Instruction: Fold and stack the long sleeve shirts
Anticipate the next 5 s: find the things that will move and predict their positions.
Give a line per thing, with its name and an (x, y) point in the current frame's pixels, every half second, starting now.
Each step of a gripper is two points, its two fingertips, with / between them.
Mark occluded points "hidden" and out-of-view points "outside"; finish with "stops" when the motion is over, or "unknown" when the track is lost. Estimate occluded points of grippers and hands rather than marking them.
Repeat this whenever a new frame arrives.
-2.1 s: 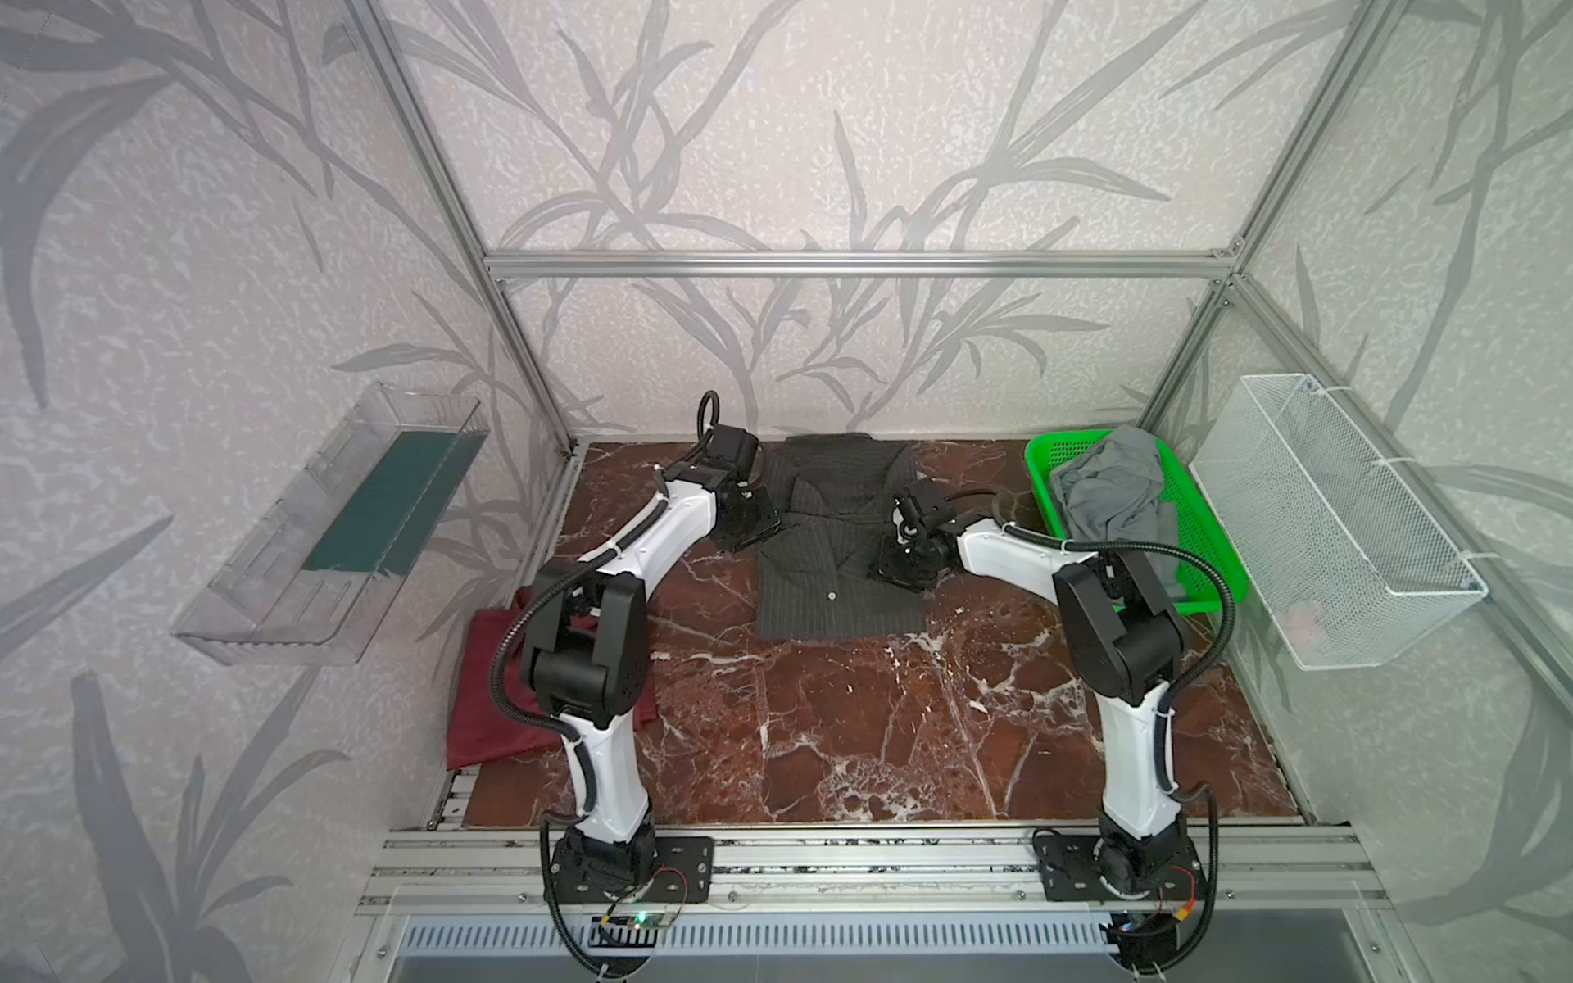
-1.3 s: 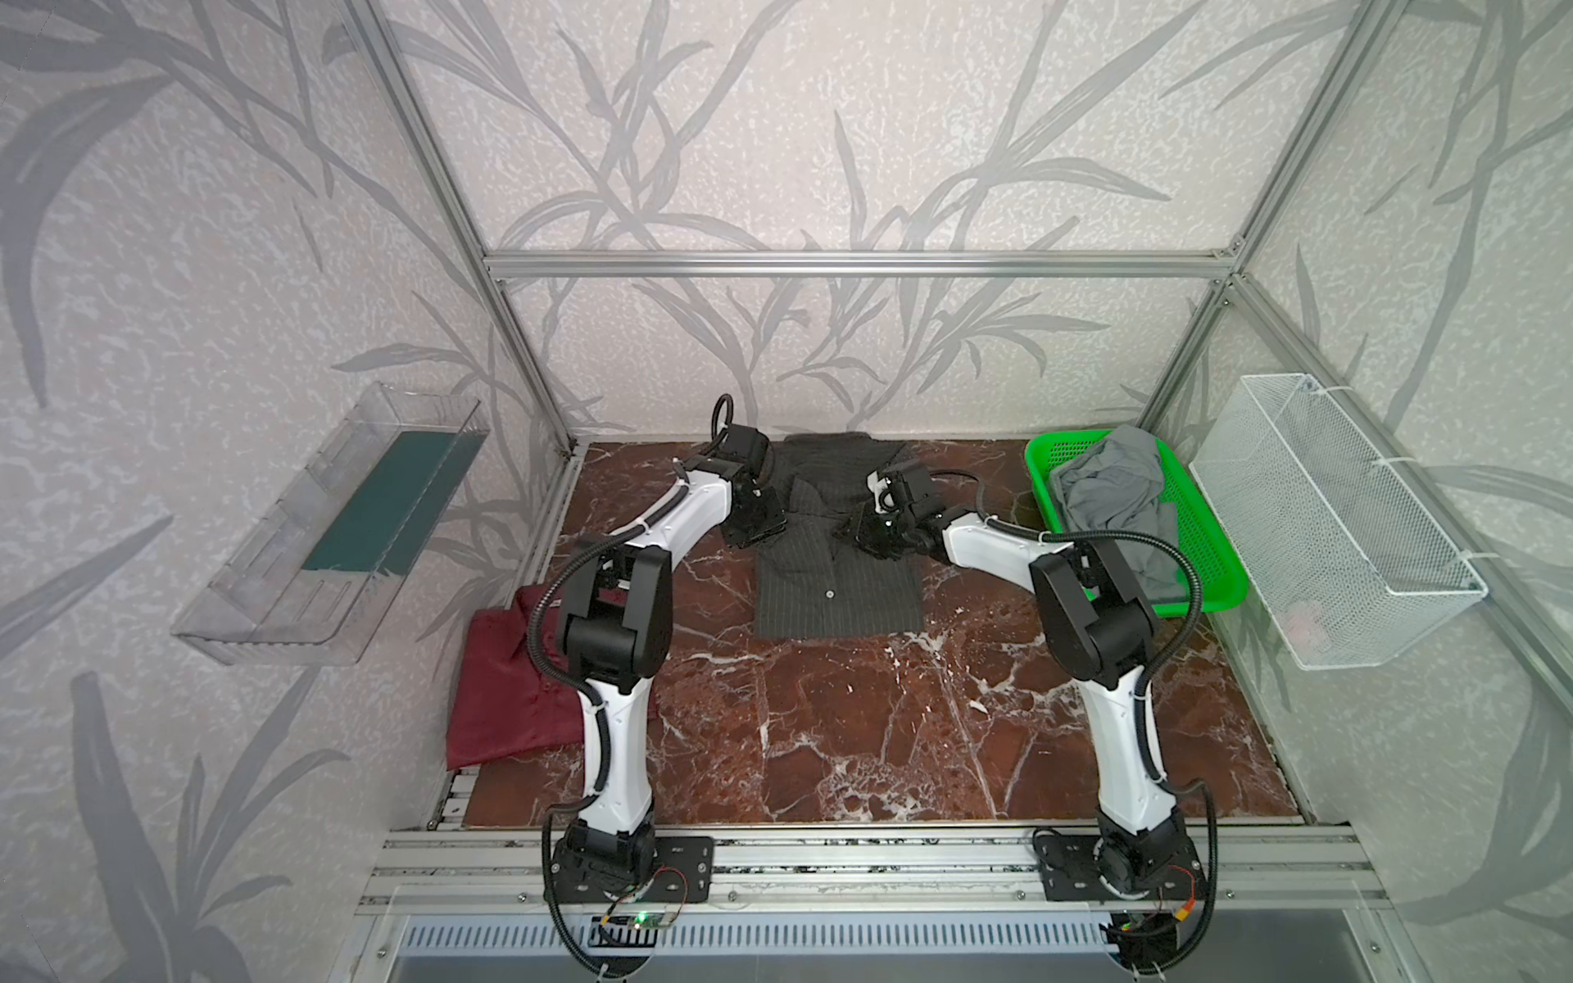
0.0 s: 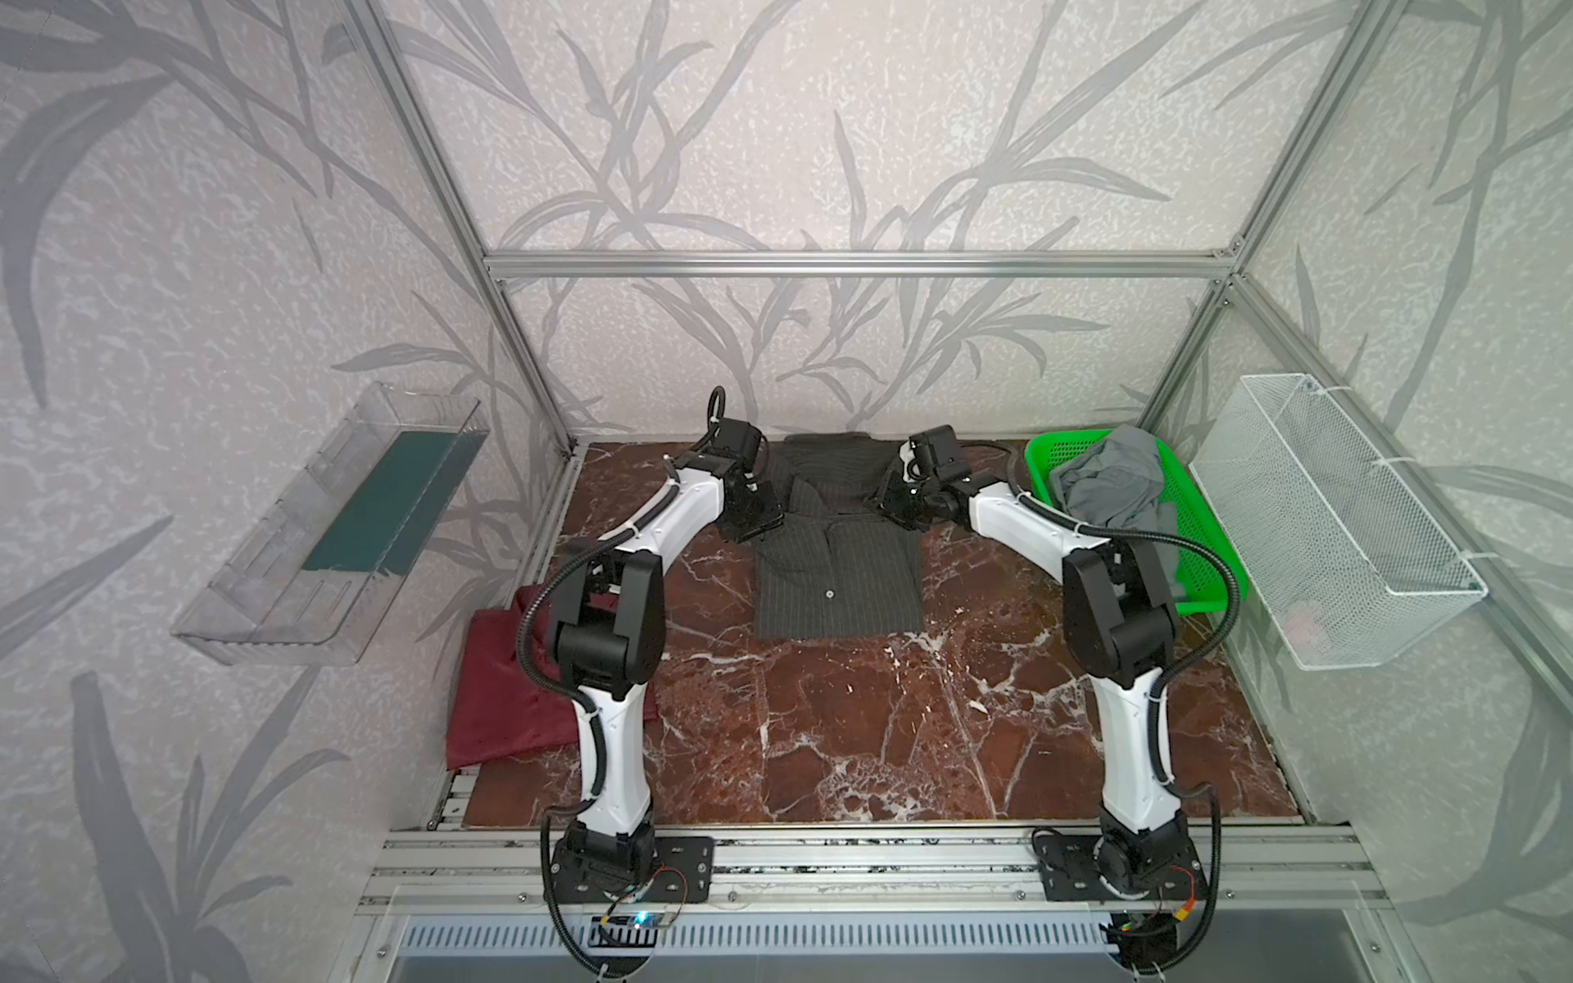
dark grey striped shirt: (838, 538) (838, 538) (838, 538) (839, 538) (844, 536) (848, 533) (848, 533) (850, 563) (848, 627) stops
left gripper: (767, 533)/(784, 516) (740, 543)/(757, 521) (758, 544)/(771, 527) (766, 540)/(776, 528) (776, 533)/(783, 523) (776, 522)/(786, 510) (762, 514)/(777, 494) (691, 568)/(708, 543) (693, 585)/(710, 563) stops
right gripper: (870, 501)/(882, 519) (882, 516)/(895, 533) (876, 524)/(887, 537) (883, 528)/(891, 538) (897, 528)/(905, 540) (912, 536)/(923, 552) (907, 555)/(919, 573) (872, 637)/(880, 649) (796, 764)/(806, 776) (790, 637)/(807, 663) (784, 570)/(799, 588)

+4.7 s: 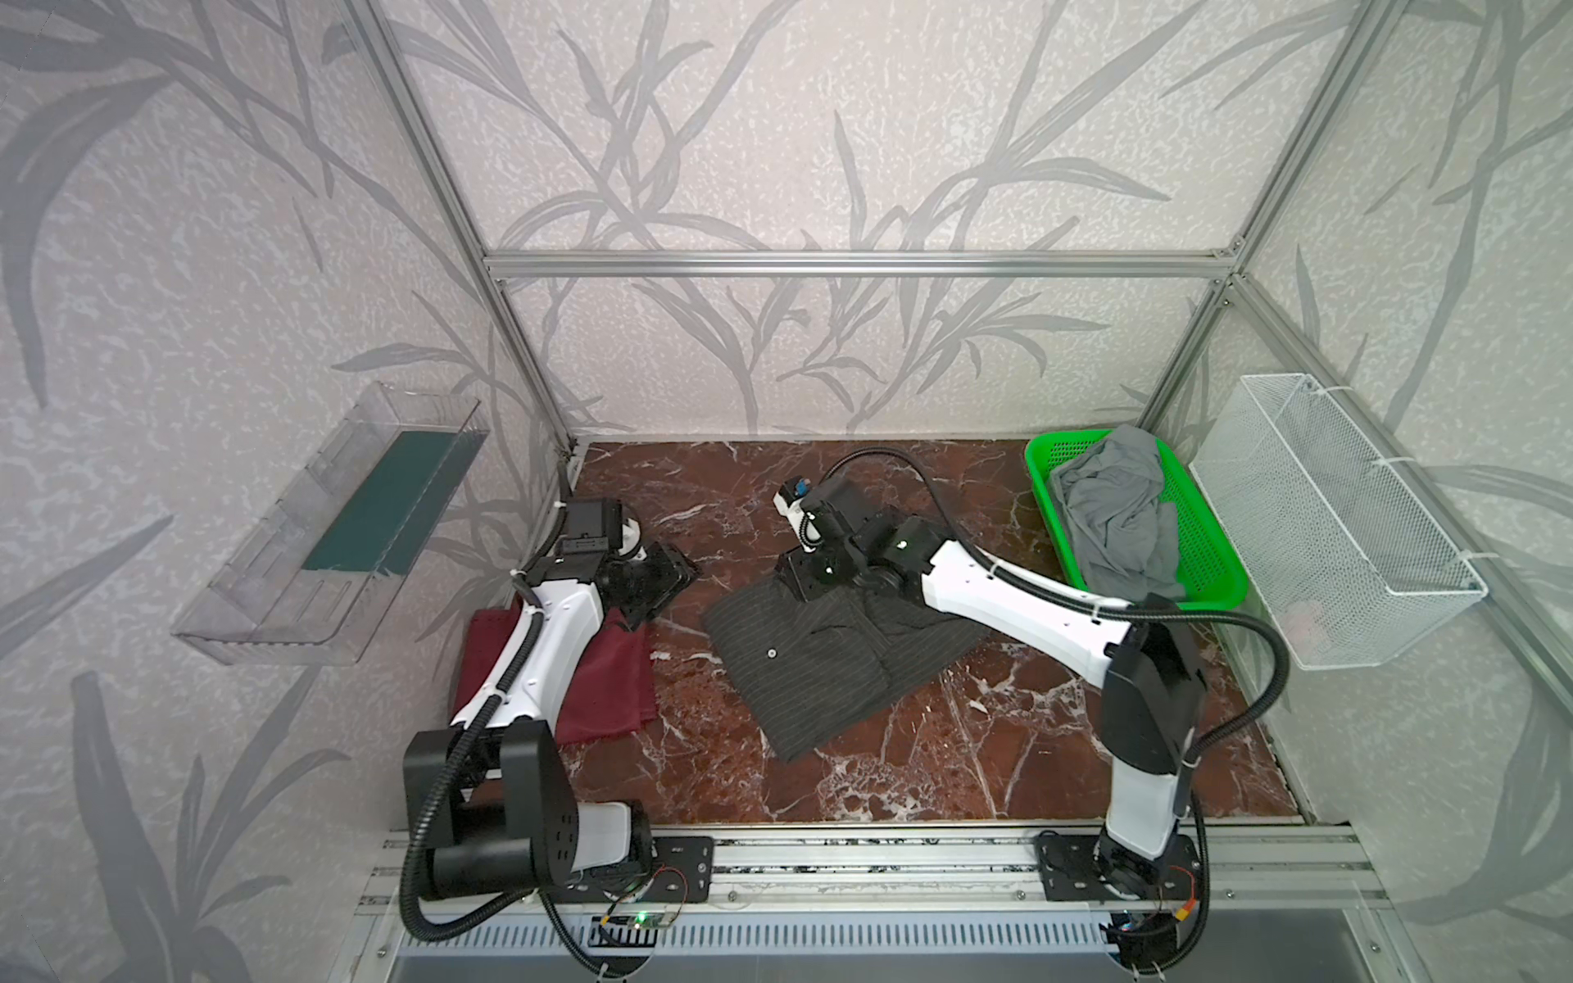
dark grey striped shirt: (848, 627) (848, 627) (859, 628) (871, 630) (885, 633) (899, 636) stops
left gripper: (683, 590)/(700, 568) (688, 590)/(705, 568) (687, 590)/(704, 568) (696, 598)/(709, 575) (720, 620)/(723, 593) (745, 642)/(737, 611) (762, 646)/(747, 617) (750, 654)/(740, 624) (747, 654)/(740, 624) (769, 654)/(764, 626) (787, 653)/(785, 627)
right gripper: (779, 573)/(799, 597) (786, 568)/(799, 582) (811, 568)/(822, 581) (842, 573)/(851, 586) (881, 588)/(891, 602) (921, 602)/(931, 619) (929, 609)/(941, 629) (914, 597)/(927, 622) (900, 597)/(912, 622) (883, 609)/(895, 630) (871, 620)/(883, 636)

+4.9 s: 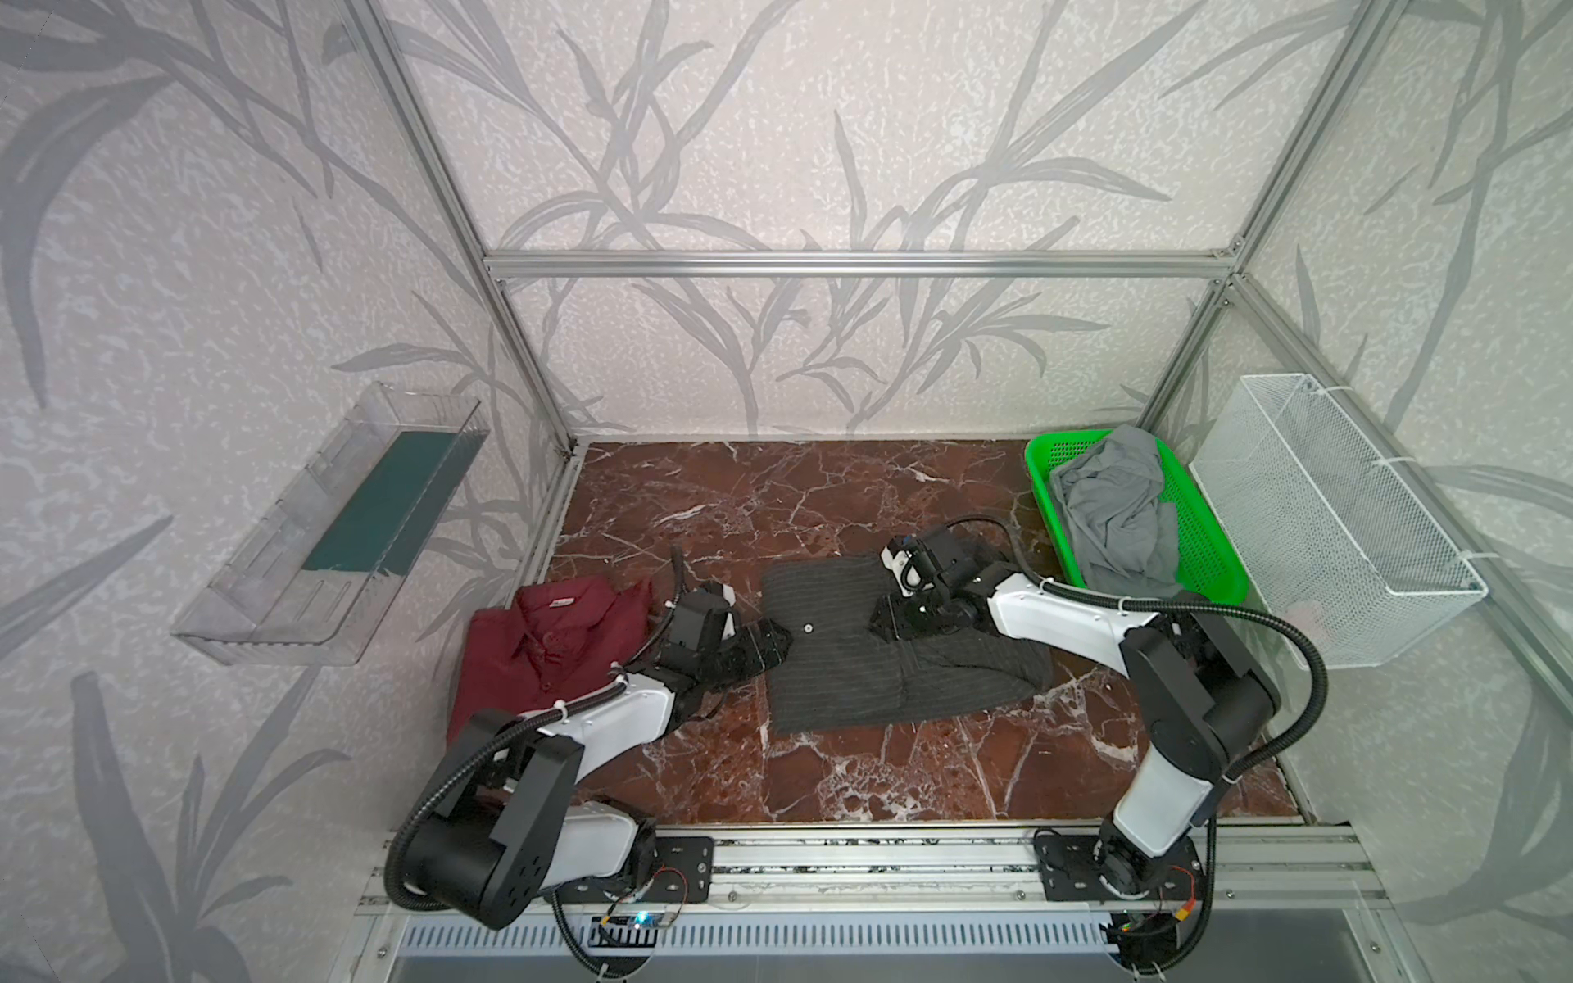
dark grey striped shirt: (902, 636) (902, 636) (902, 636) (893, 637) (874, 639) (856, 641) (844, 640) stops
left gripper: (786, 654)/(784, 627) (789, 652)/(788, 629) (791, 651)/(791, 632) (781, 630)/(783, 621) (764, 603)/(768, 596) (747, 576)/(753, 570) (753, 564)/(760, 559) (821, 561)/(830, 556) (894, 567)/(904, 562) (941, 577)/(951, 572) (956, 586)/(965, 580)
right gripper: (870, 619)/(882, 636) (874, 621)/(885, 635) (877, 622)/(887, 634) (888, 626)/(897, 638) (905, 632)/(914, 646) (922, 639)/(930, 653) (919, 659)/(928, 674) (899, 662)/(908, 675) (887, 653)/(896, 665) (888, 647)/(898, 661) (917, 638)/(927, 658)

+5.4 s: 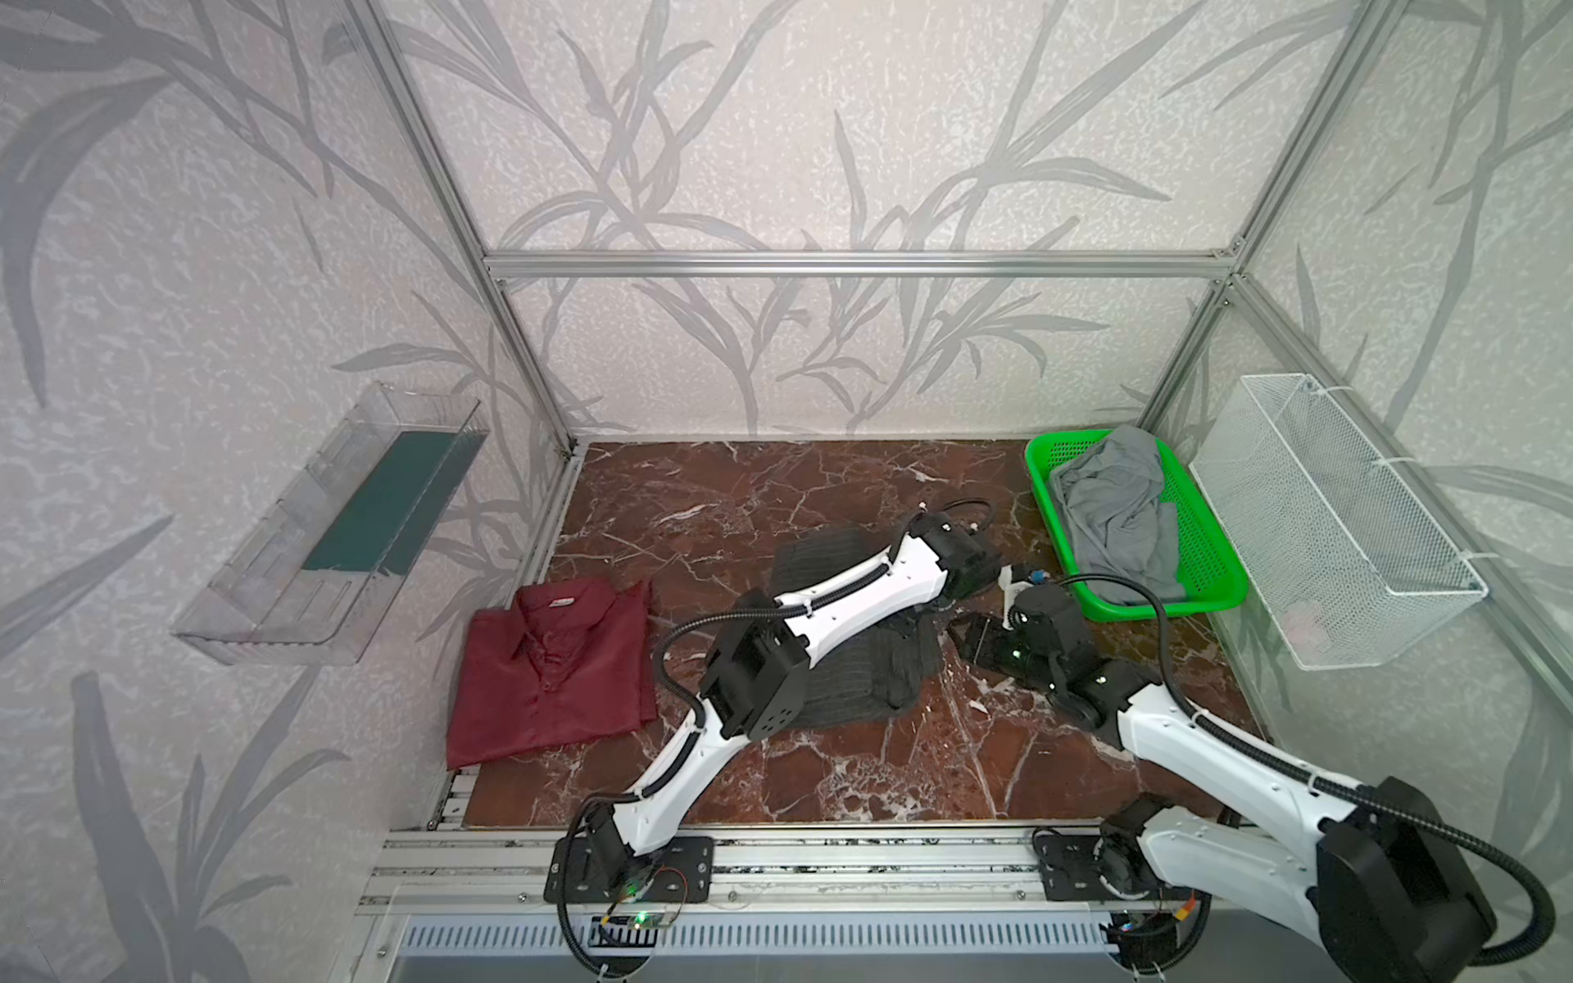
left gripper: (973, 590)/(983, 582) (979, 594)/(989, 587) (957, 590)/(968, 584) (903, 578)/(917, 577) (863, 558)/(882, 557) (807, 578)/(833, 574) (799, 636)/(829, 622) (800, 652)/(831, 638) (801, 649)/(832, 637) (809, 653)/(842, 643) (818, 657)/(851, 649)
right gripper: (949, 627)/(956, 654) (963, 641)/(972, 668) (954, 647)/(963, 673) (935, 642)/(945, 665) (904, 611)/(914, 633) (859, 573)/(869, 593) (847, 566)/(857, 582) (872, 596)/(881, 609) (893, 624)/(902, 637) (902, 639)/(910, 654) (911, 655)/(918, 671)

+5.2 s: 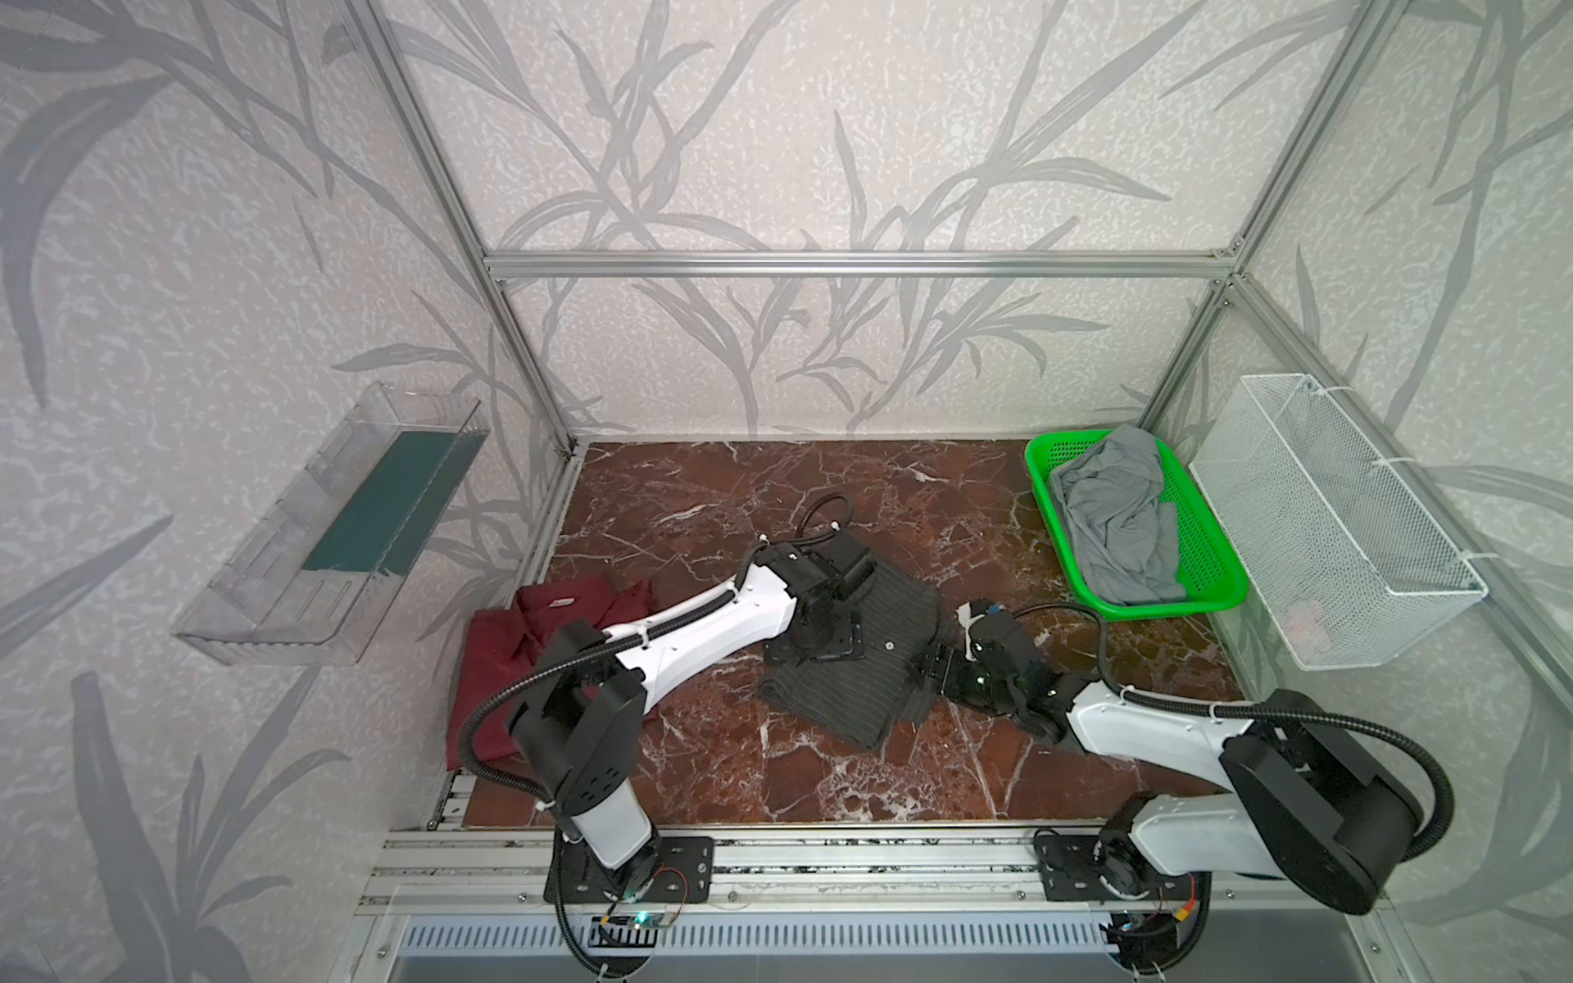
dark grey striped shirt: (850, 644) (850, 645) (850, 646) (849, 646) (849, 646) (856, 647) (898, 644) (949, 651) (946, 657) (889, 653) (865, 654)
left gripper: (821, 659)/(855, 651) (845, 689)/(876, 680) (848, 695)/(877, 686) (848, 698)/(877, 688) (852, 700)/(880, 689) (862, 687)/(885, 668) (866, 619)/(870, 582) (824, 608)/(829, 575) (794, 613)/(804, 584) (763, 616)/(765, 587) (757, 625)/(748, 596)
right gripper: (914, 661)/(922, 678) (913, 660)/(920, 677) (918, 660)/(925, 677) (916, 660)/(924, 677) (912, 659)/(919, 676) (917, 657)/(924, 673) (948, 638)/(953, 653) (957, 612)/(965, 624) (903, 611)/(913, 619) (810, 633)/(821, 640) (770, 627)/(788, 636)

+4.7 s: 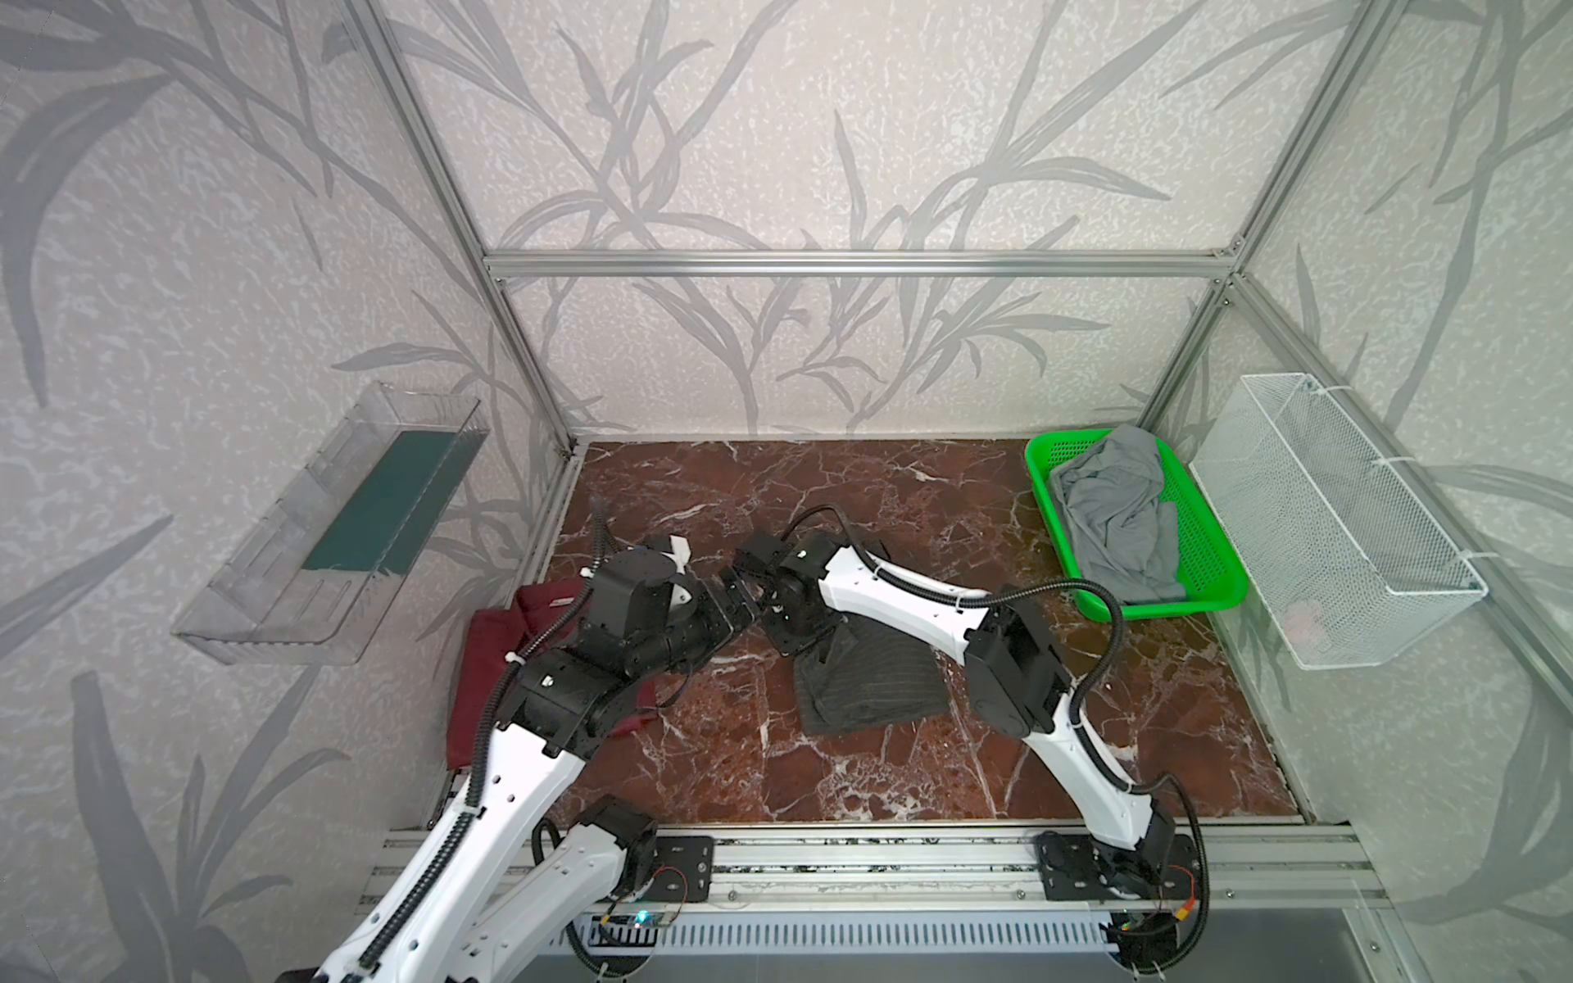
dark grey striped shirt: (868, 654) (863, 654) (840, 650) (817, 646) (804, 644) (804, 644) (818, 659) (828, 703) (828, 703) (828, 703) (803, 694)
left gripper: (750, 619)/(745, 590) (762, 629)/(750, 600) (746, 628)/(740, 599) (730, 627)/(731, 598) (728, 646)/(734, 618) (747, 695)/(757, 671) (750, 710)/(762, 683) (745, 703)/(759, 676) (747, 745)/(764, 723) (750, 747)/(764, 729) (731, 722)/(744, 709)
right gripper: (782, 641)/(794, 649) (762, 617)/(784, 627) (766, 676)/(786, 688) (769, 736)/(788, 750) (794, 725)/(810, 741) (848, 609)/(863, 627) (860, 651)/(873, 666) (875, 681)/(892, 700) (885, 681)/(900, 698) (880, 685)/(893, 698) (852, 699)/(865, 712)

